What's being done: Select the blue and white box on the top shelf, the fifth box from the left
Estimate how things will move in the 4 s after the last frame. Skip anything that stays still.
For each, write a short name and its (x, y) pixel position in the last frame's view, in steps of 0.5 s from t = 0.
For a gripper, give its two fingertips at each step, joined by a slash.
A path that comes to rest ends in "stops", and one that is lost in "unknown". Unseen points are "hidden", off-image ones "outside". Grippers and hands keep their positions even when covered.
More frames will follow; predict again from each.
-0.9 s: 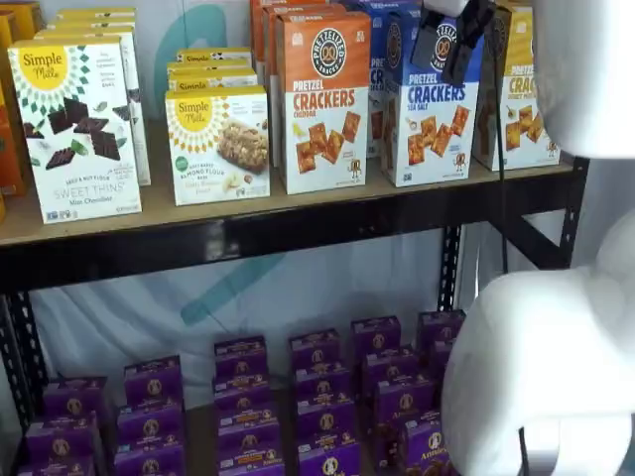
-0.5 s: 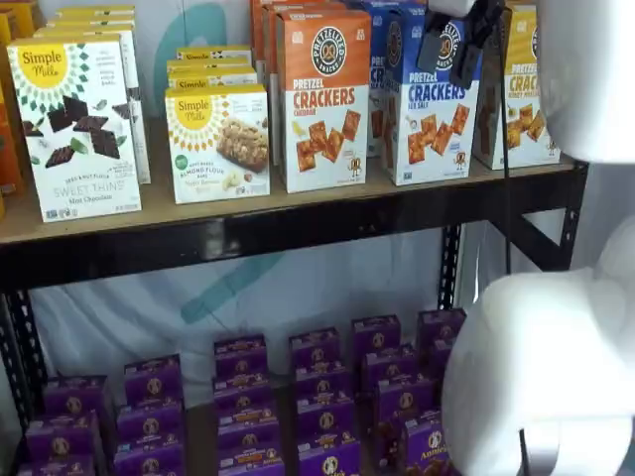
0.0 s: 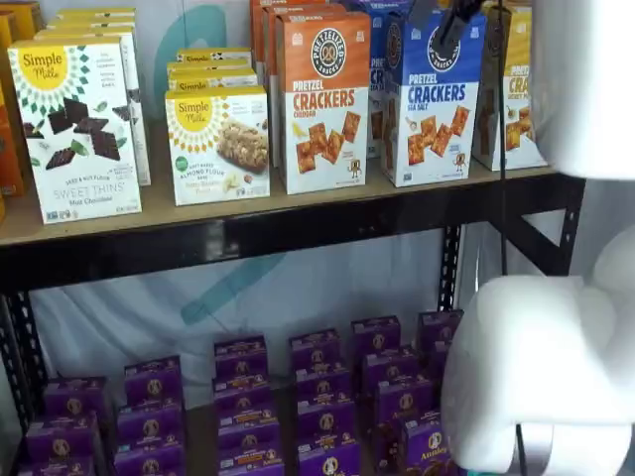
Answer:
robot gripper: (416, 24)/(442, 54) (407, 0)/(425, 25) (418, 5)/(430, 28) (425, 19)/(437, 39) (426, 28)/(437, 47) (429, 35)/(440, 53) (431, 39)/(442, 57) stops

